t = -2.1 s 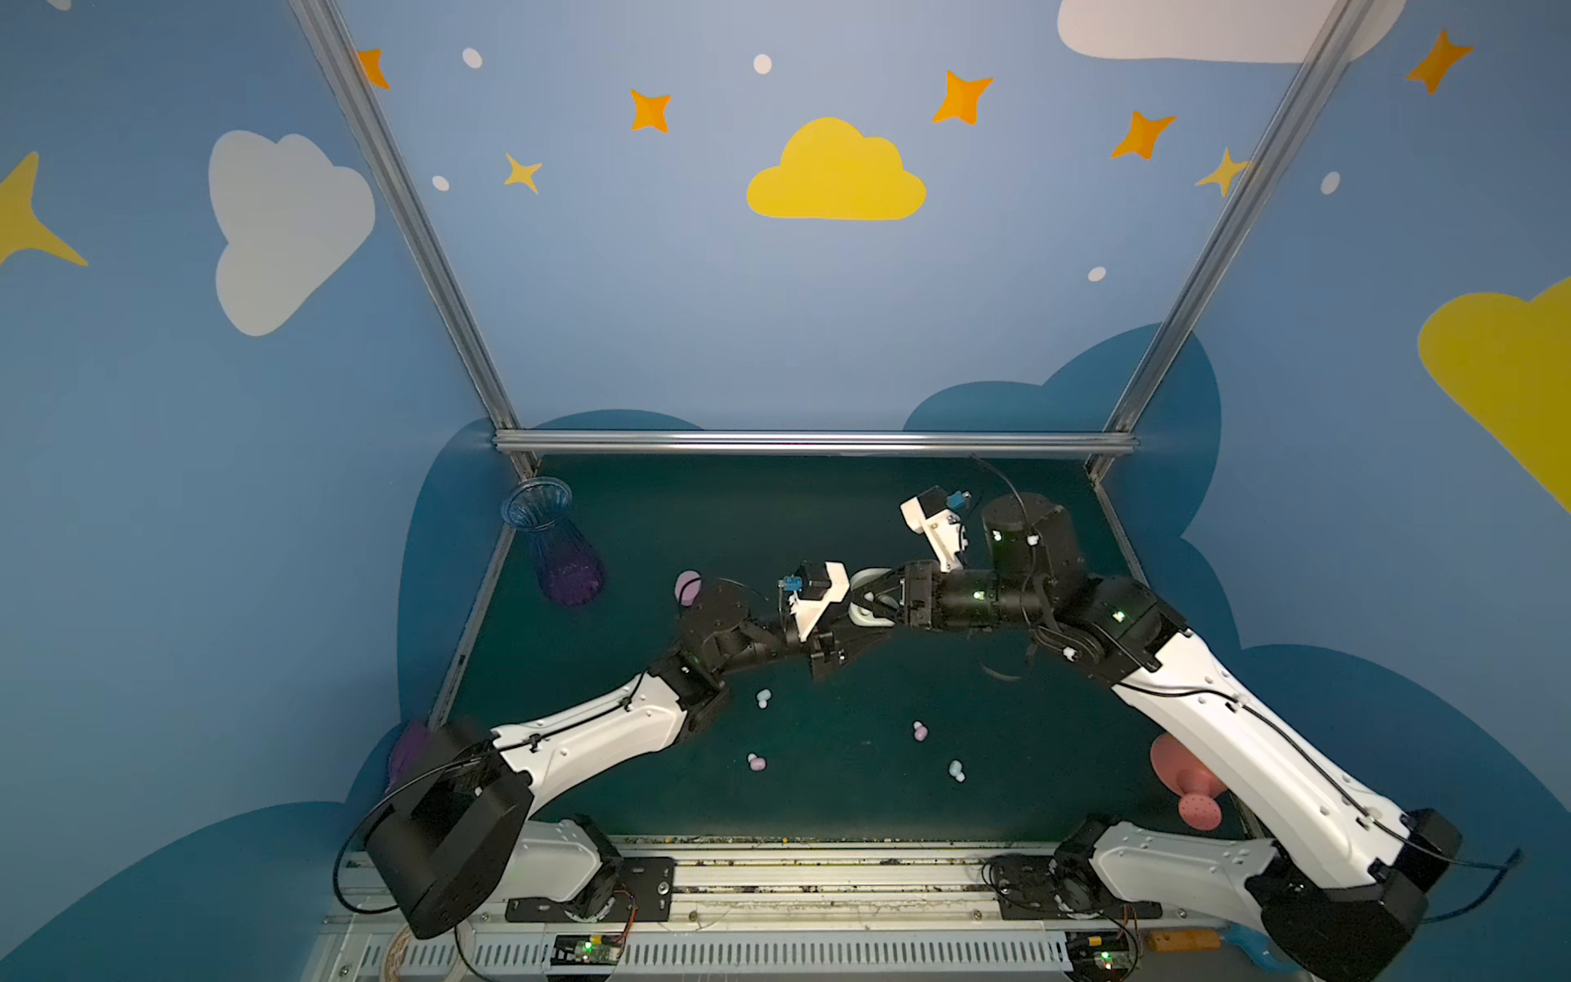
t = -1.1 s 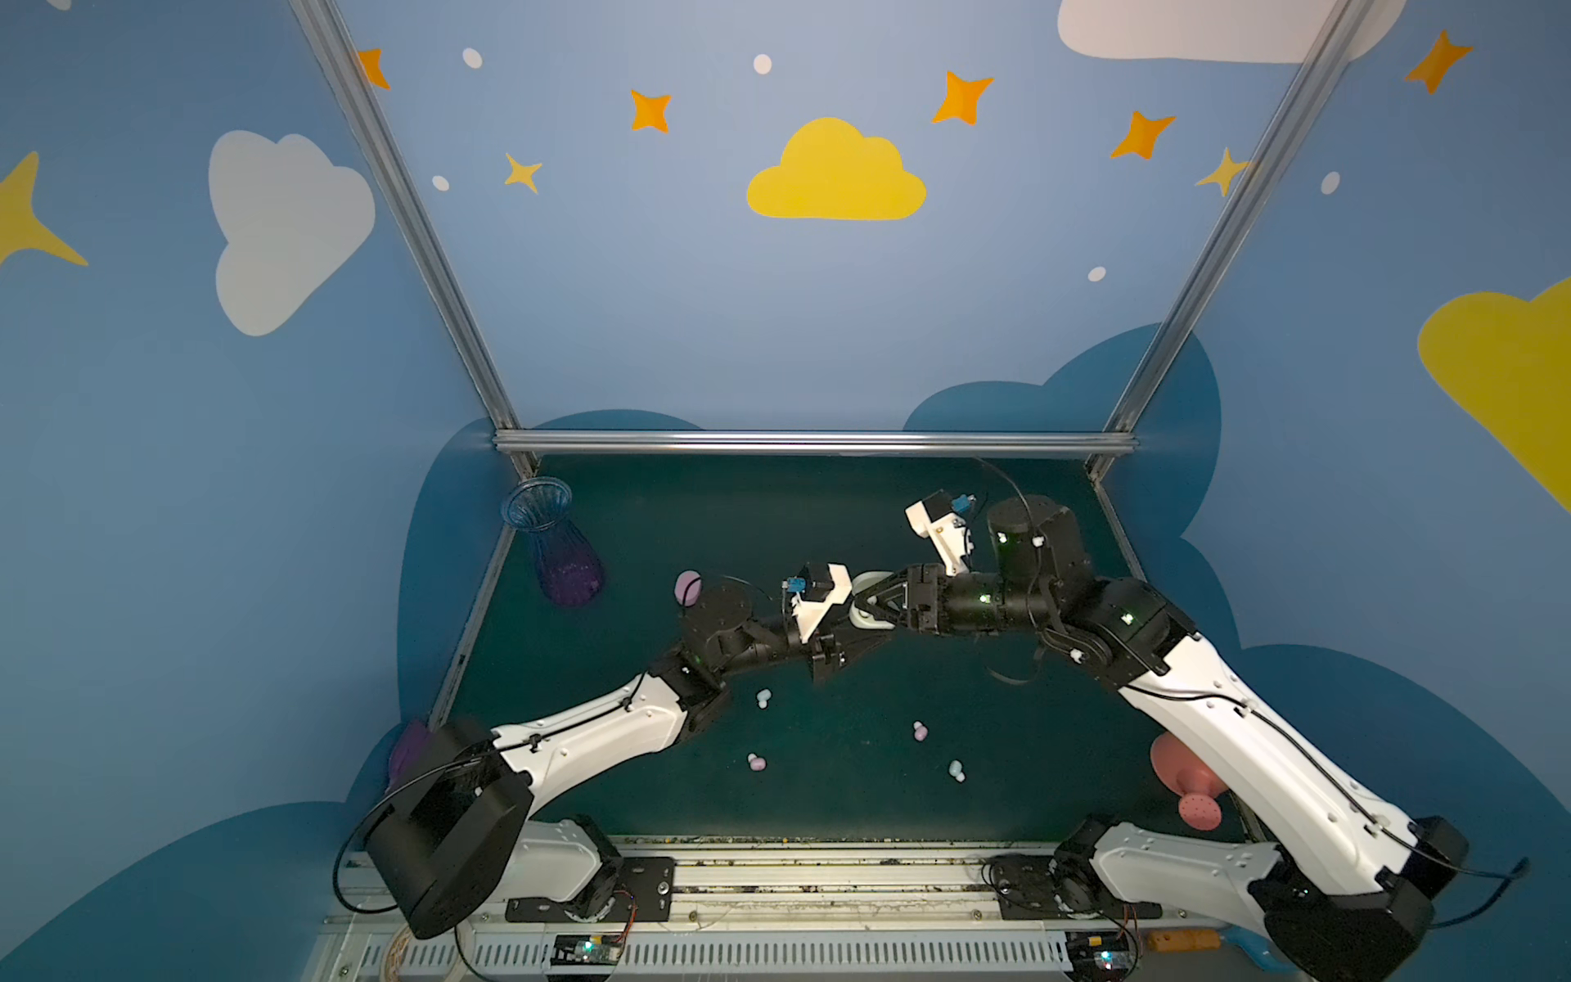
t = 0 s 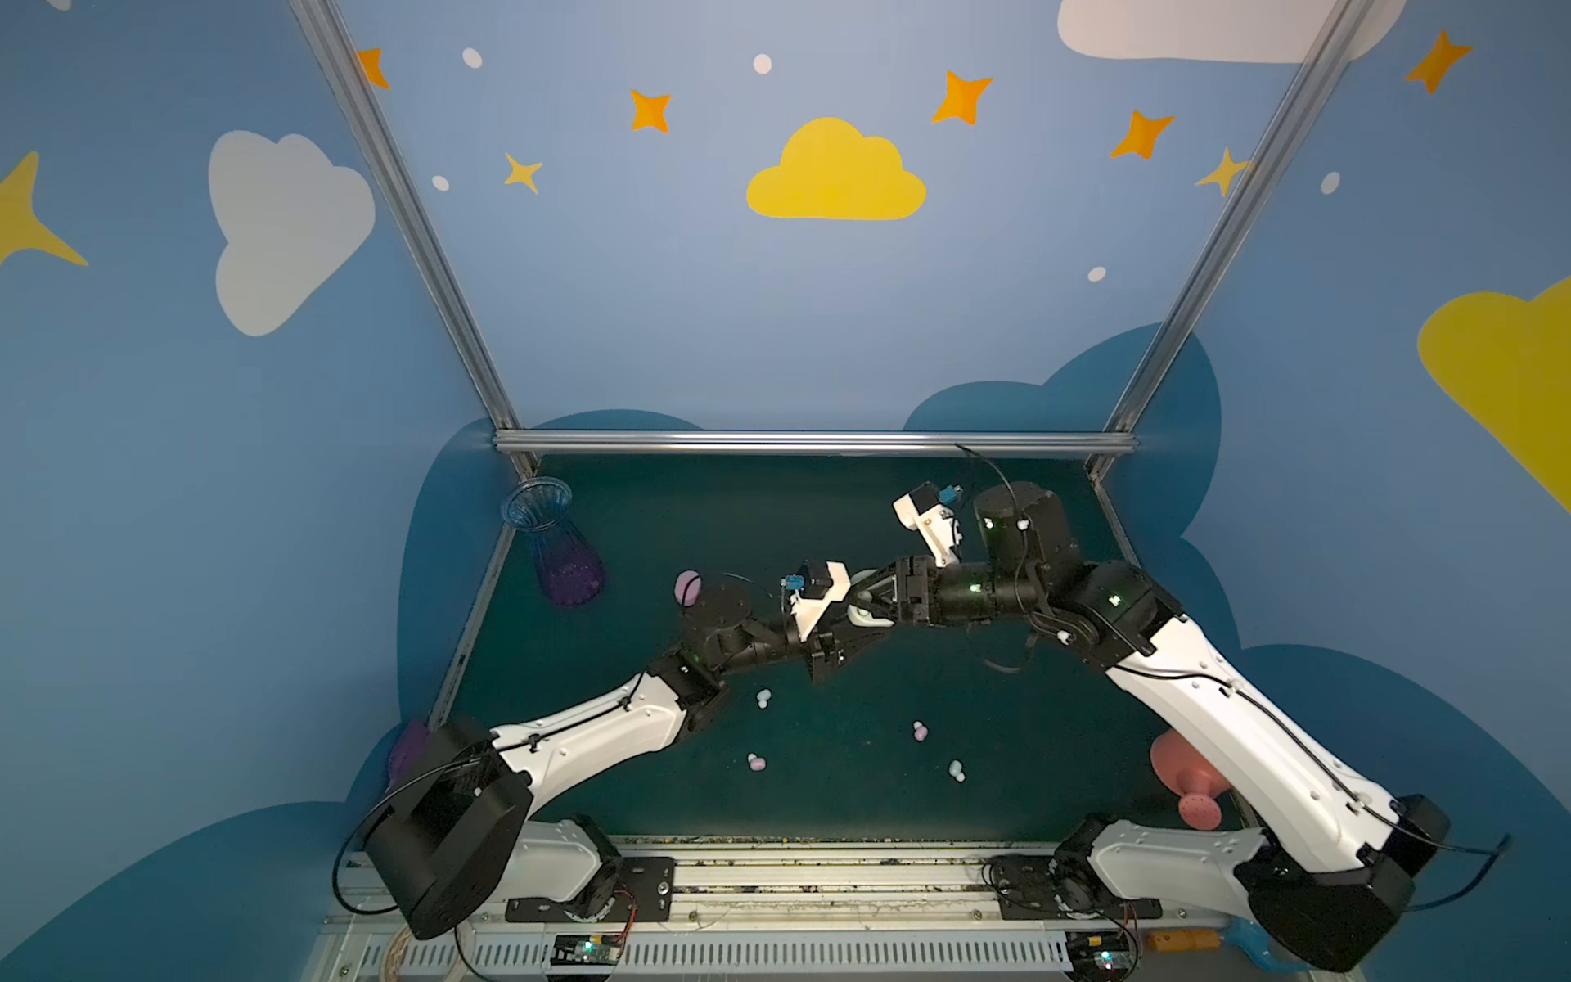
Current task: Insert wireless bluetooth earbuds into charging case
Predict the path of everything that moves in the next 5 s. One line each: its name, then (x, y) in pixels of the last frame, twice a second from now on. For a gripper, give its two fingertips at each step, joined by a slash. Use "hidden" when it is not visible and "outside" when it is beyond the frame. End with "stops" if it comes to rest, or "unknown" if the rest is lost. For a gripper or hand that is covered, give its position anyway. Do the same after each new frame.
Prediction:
mint green charging case: (871, 599) (871, 599) (871, 599) (871, 597) (868, 600) (863, 605) (862, 606) (863, 606) (952, 636) (995, 685) (998, 704)
left gripper: (881, 636)/(874, 614) (881, 636)/(874, 614) (881, 636)/(874, 614) (881, 633)/(874, 611) (881, 633)/(873, 611) (877, 631)/(870, 609) (875, 631)/(867, 609) (881, 638)/(865, 605) (842, 643)/(827, 629) (809, 631)/(796, 623) (802, 627)/(793, 620)
right gripper: (849, 604)/(849, 594) (849, 604)/(849, 594) (857, 604)/(857, 594) (868, 586)/(868, 575) (866, 560)/(866, 547) (861, 600)/(861, 584) (853, 622)/(851, 593) (853, 624)/(849, 594) (939, 643)/(940, 620) (985, 692)/(990, 668) (999, 716)/(984, 687)

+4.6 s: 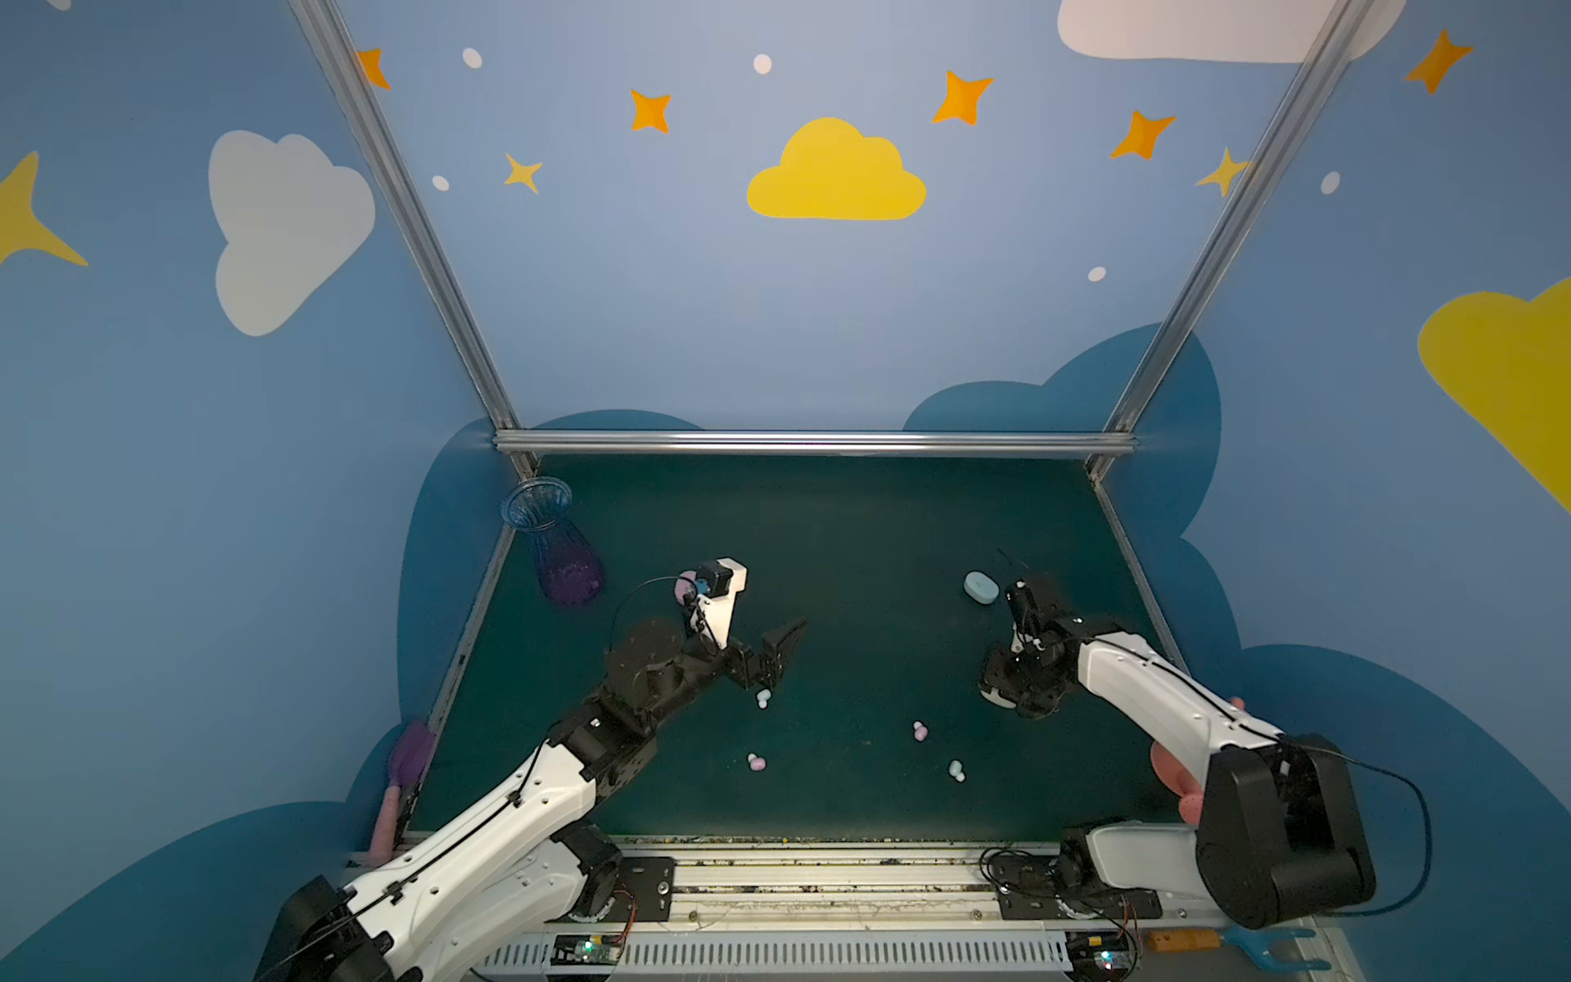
light blue charging case: (979, 587) (979, 587) (979, 587) (979, 587) (979, 587) (979, 587) (980, 587) (979, 595) (954, 618) (925, 656) (905, 672)
left gripper: (805, 628)/(793, 621) (802, 627)/(793, 619) (800, 626)/(793, 618) (800, 623)/(793, 616) (800, 621)/(793, 614) (800, 621)/(793, 613) (801, 619)/(793, 612) (809, 631)/(801, 622) (853, 683)/(842, 668) (889, 715)/(876, 687) (907, 714)/(891, 676)
right gripper: (989, 700)/(994, 675) (1001, 718)/(982, 689) (1015, 703)/(978, 669) (1009, 647)/(971, 612) (1003, 600)/(964, 564) (996, 604)/(963, 573) (994, 602)/(967, 578) (991, 607)/(966, 585) (951, 628)/(940, 608) (915, 665)/(908, 645) (895, 679)/(889, 660)

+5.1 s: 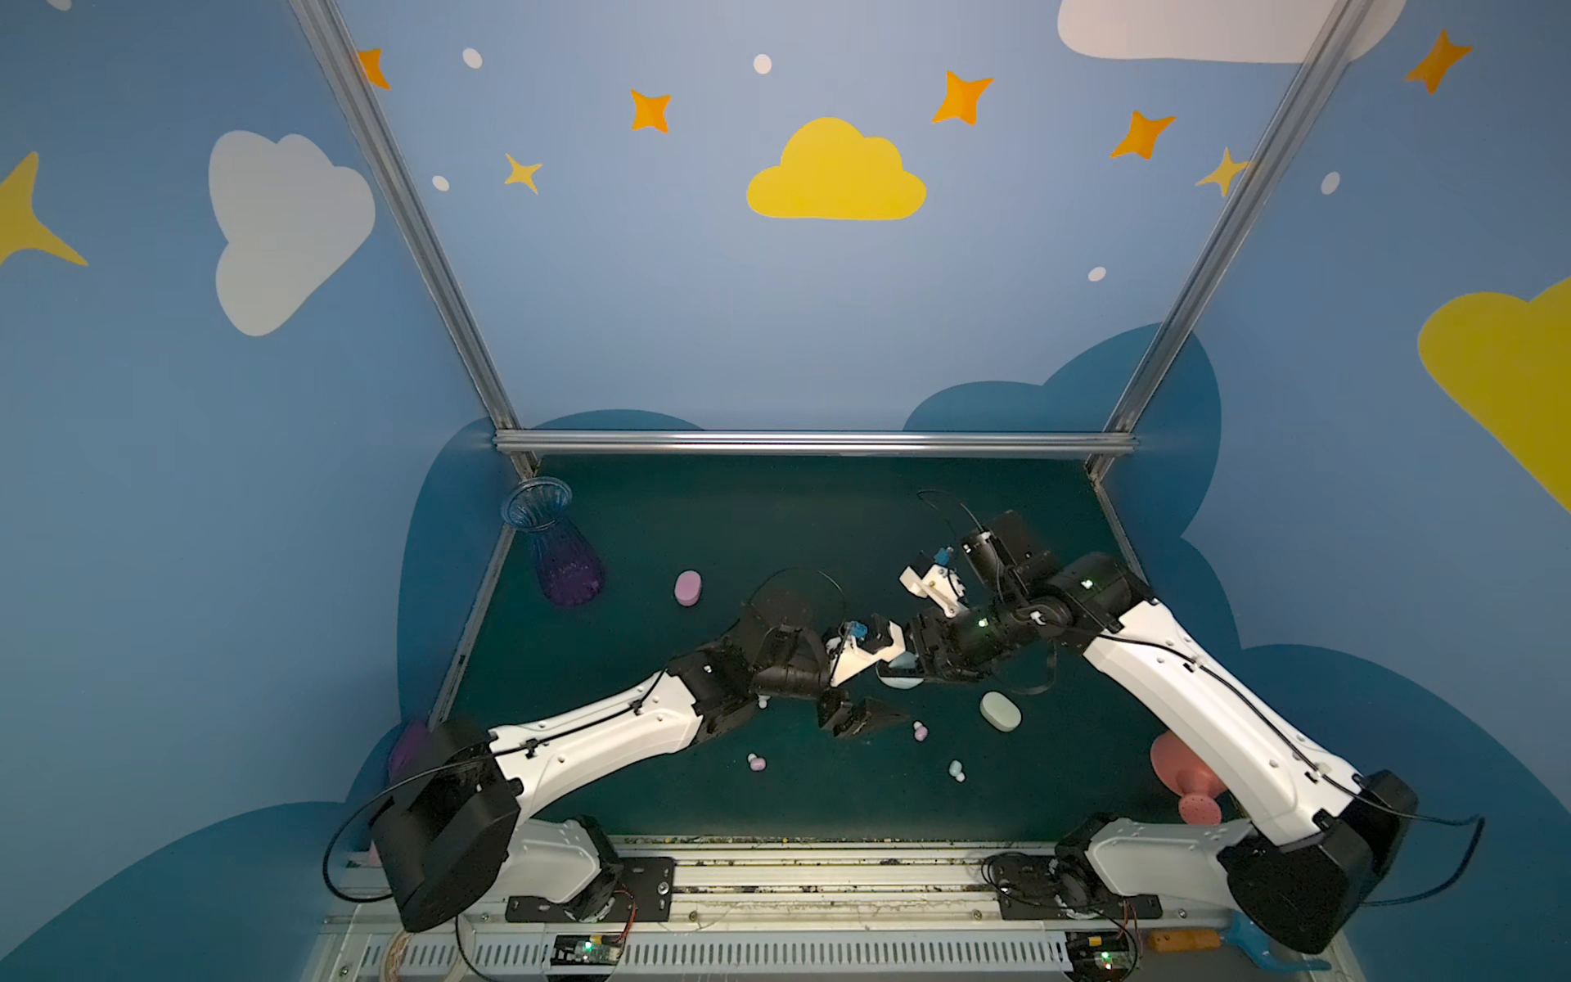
light blue charging case: (901, 673) (898, 673) (898, 675) (894, 673) (889, 671) (887, 673) (888, 676) (888, 676) (890, 677) (871, 662) (835, 638)
left gripper: (911, 712)/(893, 673) (903, 700)/(893, 673) (903, 695)/(893, 673) (900, 694)/(893, 672) (896, 693)/(893, 671) (894, 696)/(894, 674) (895, 701)/(895, 679) (894, 707)/(895, 683) (897, 715)/(898, 690) (883, 700)/(881, 676) (849, 675)/(844, 653)
right gripper: (891, 680)/(886, 660) (889, 680)/(884, 660) (889, 680)/(884, 660) (906, 687)/(903, 668) (923, 693)/(922, 675) (926, 702)/(925, 685) (911, 707)/(908, 693) (911, 691)/(908, 678) (917, 672)/(916, 660) (920, 681)/(920, 669) (930, 709)/(930, 697)

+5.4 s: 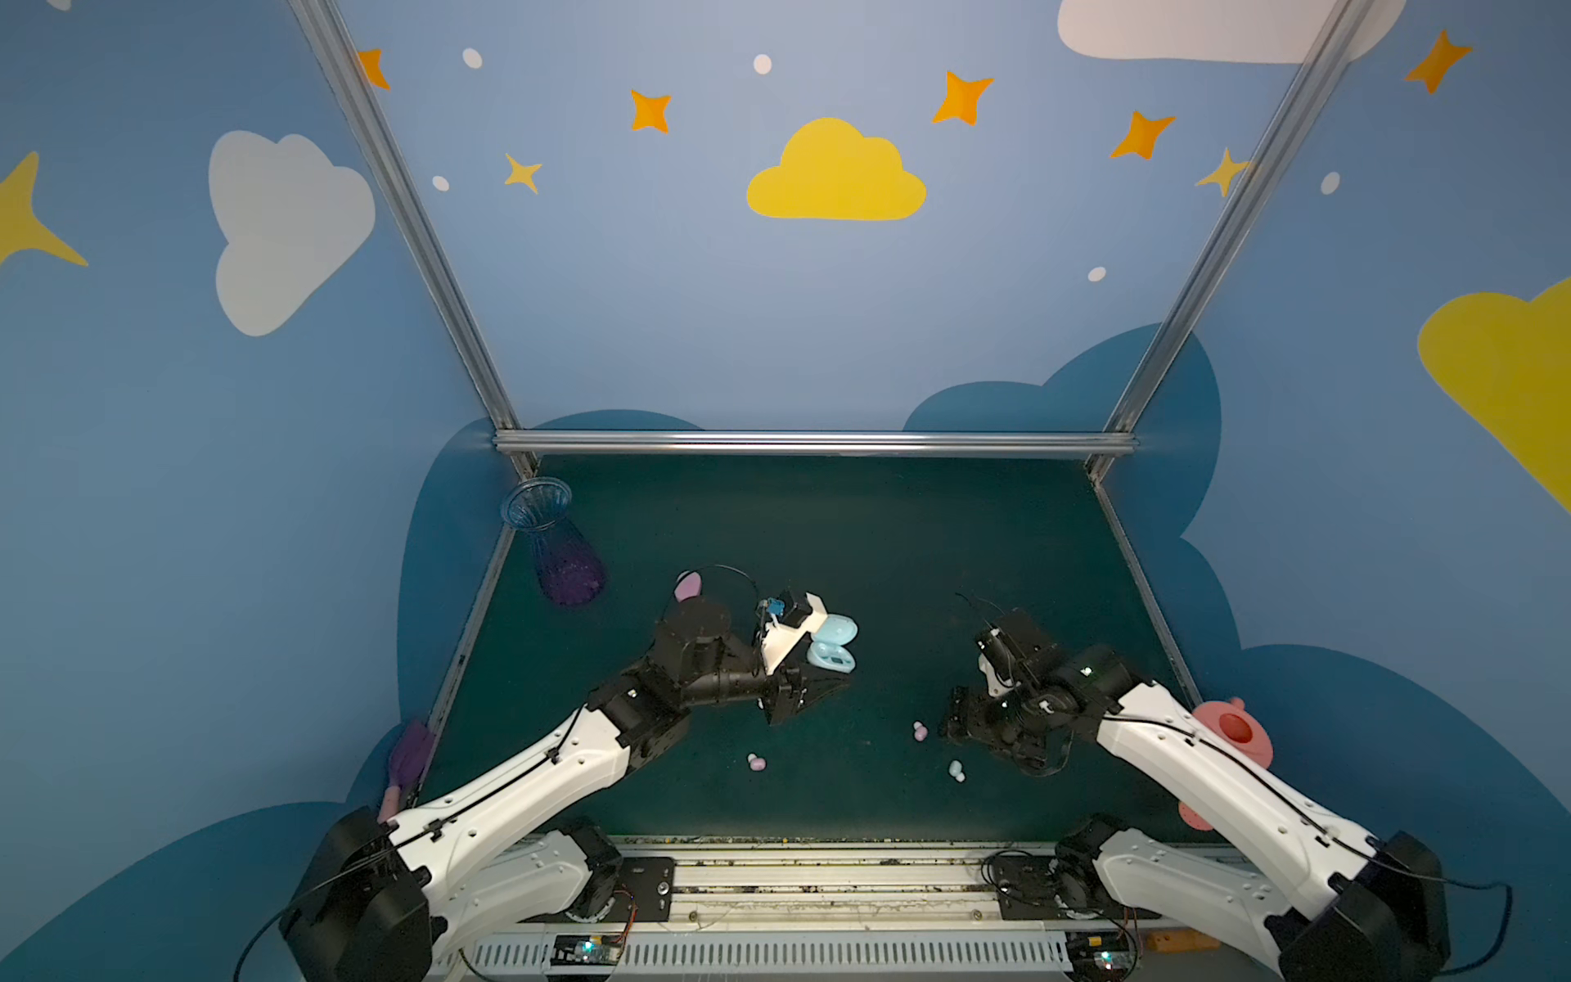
light blue charging case: (832, 643) (834, 643) (835, 643) (835, 643) (835, 644) (838, 644) (849, 640) (865, 636) (884, 633) stops
light blue earbud: (955, 771) (955, 771) (955, 771) (955, 771) (956, 772) (956, 748) (943, 673) (932, 647) (921, 639) (911, 635) (903, 638)
left gripper: (847, 680)/(842, 658) (849, 680)/(844, 658) (849, 680)/(844, 658) (849, 680)/(844, 658) (849, 681)/(844, 659) (853, 681)/(848, 659) (864, 676)/(859, 654) (879, 673)/(874, 651) (895, 670)/(892, 648) stops
right gripper: (945, 741)/(943, 727) (961, 762)/(952, 747) (965, 773)/(948, 758) (965, 773)/(947, 761) (962, 773)/(949, 764) (958, 749)/(949, 741) (944, 675)/(938, 666) (930, 648)/(927, 638) (917, 638)/(916, 628) (907, 633)/(907, 623) (901, 636)/(901, 626)

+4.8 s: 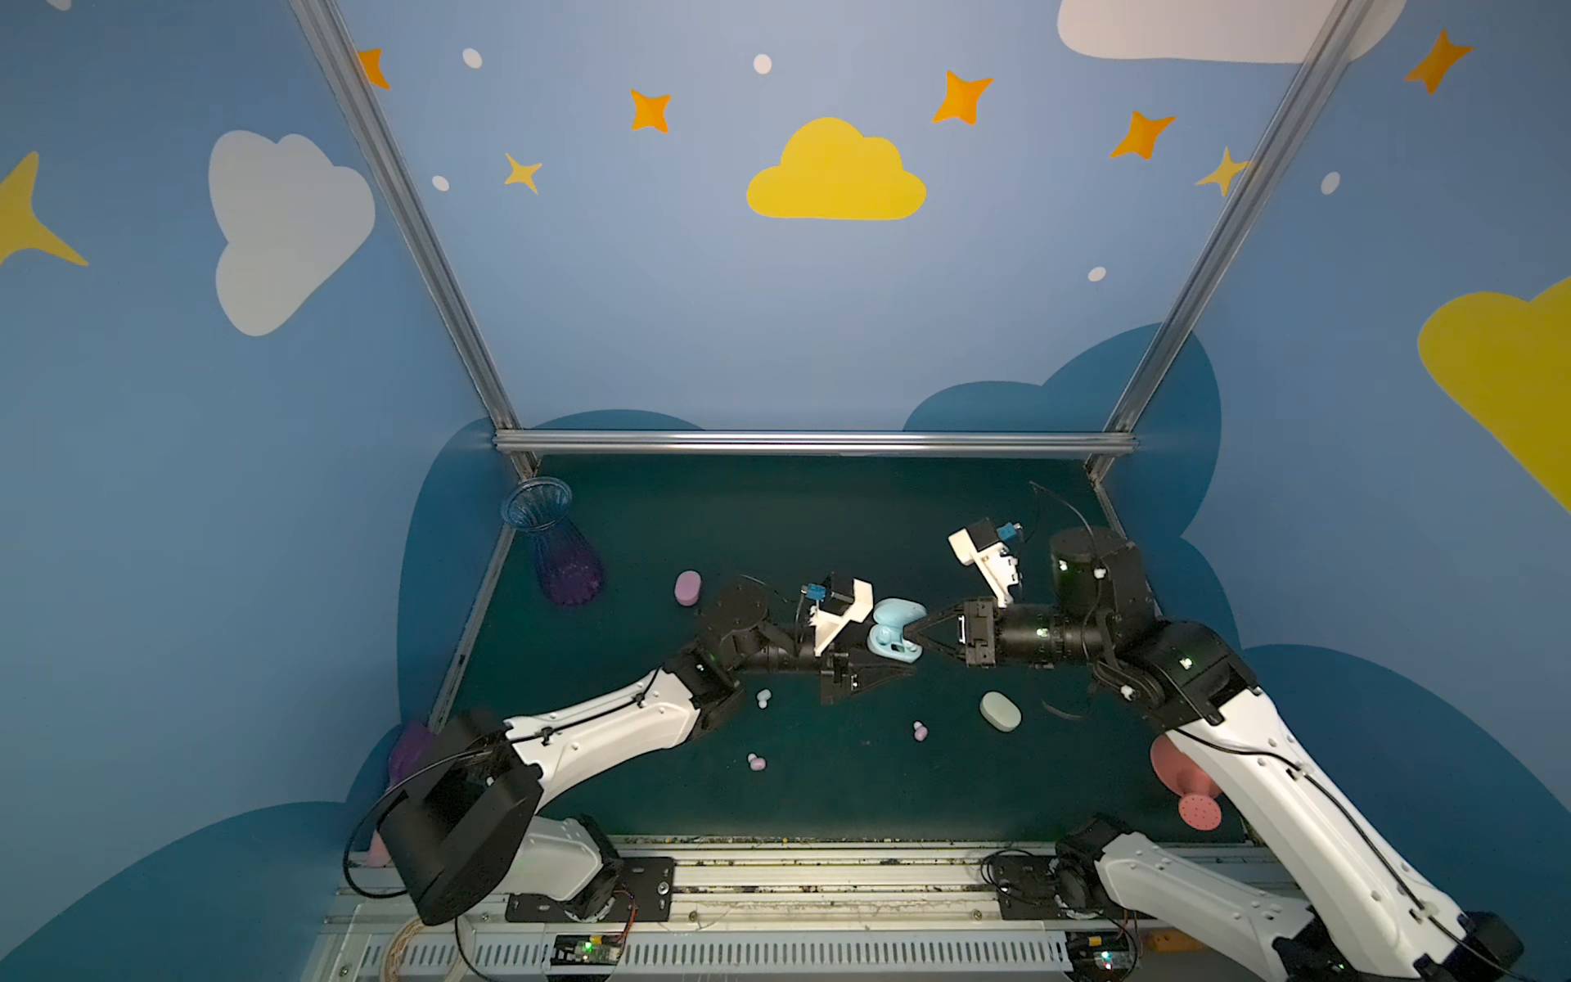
light blue charging case: (896, 631) (893, 628) (878, 618) (862, 608) (773, 581) (715, 558) (696, 546) stops
light blue earbud: (906, 638) (898, 638) (885, 630) (872, 623) (784, 594) (727, 569) (708, 555) stops
left gripper: (906, 668)/(903, 646) (903, 665)/(901, 643) (890, 655)/(885, 633) (877, 645)/(870, 623) (791, 614)/(780, 594) (738, 587)/(722, 570) (722, 573)/(703, 558) stops
right gripper: (903, 636)/(903, 626) (896, 636)/(896, 626) (897, 638)/(897, 627) (898, 640)/(898, 628) (869, 680)/(869, 668) (799, 690)/(793, 678) (768, 691)/(753, 681) (768, 695)/(746, 685) stops

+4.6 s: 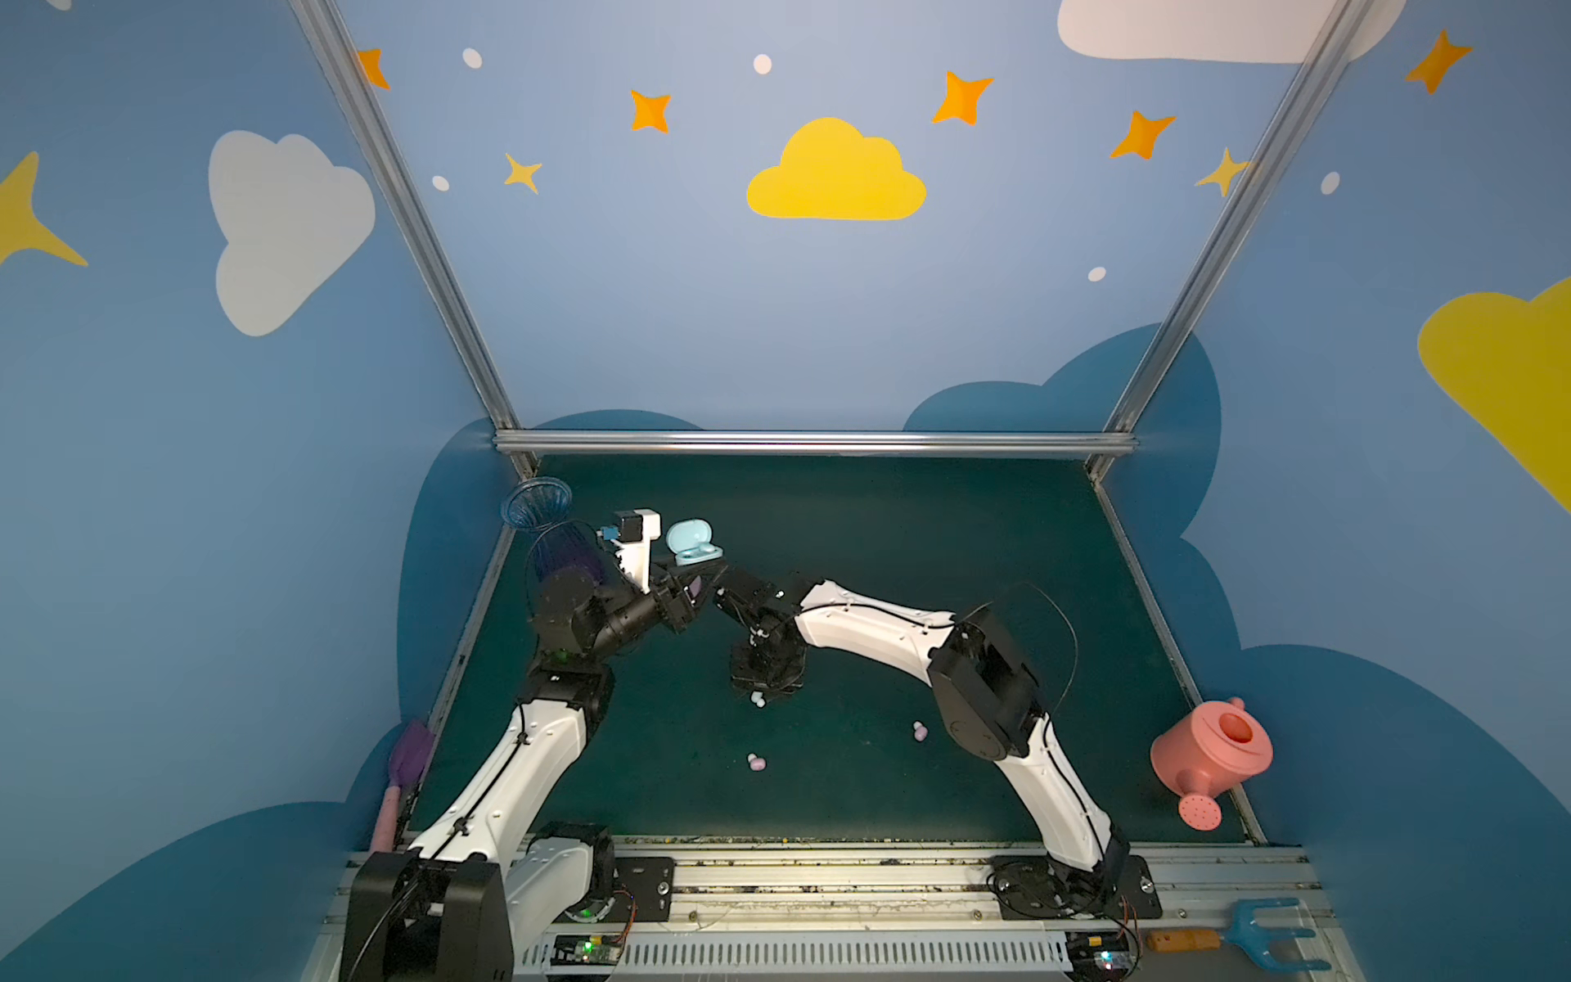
light blue charging case: (695, 543) (693, 541) (693, 540) (695, 540) (727, 560) (785, 574) (813, 575) (840, 576) (862, 577) stops
light blue earbud: (707, 552) (707, 551) (707, 550) (707, 550) (739, 572) (798, 587) hidden hidden hidden hidden hidden
light blue earbud: (756, 697) (756, 699) (759, 700) (766, 702) (810, 670) (857, 601) (852, 595) stops
left gripper: (722, 570)/(702, 555) (720, 568)/(702, 553) (720, 567)/(702, 552) (722, 567)/(702, 552) (749, 589)/(734, 572) (805, 606)/(793, 587) (830, 609)/(819, 589) (854, 612)/(846, 590) (874, 613)/(867, 591) stops
right gripper: (766, 700)/(744, 690) (763, 700)/(748, 693) (764, 700)/(754, 695) (771, 700)/(761, 697) (815, 670)/(805, 665) (857, 601)/(852, 592) (851, 595)/(848, 586) stops

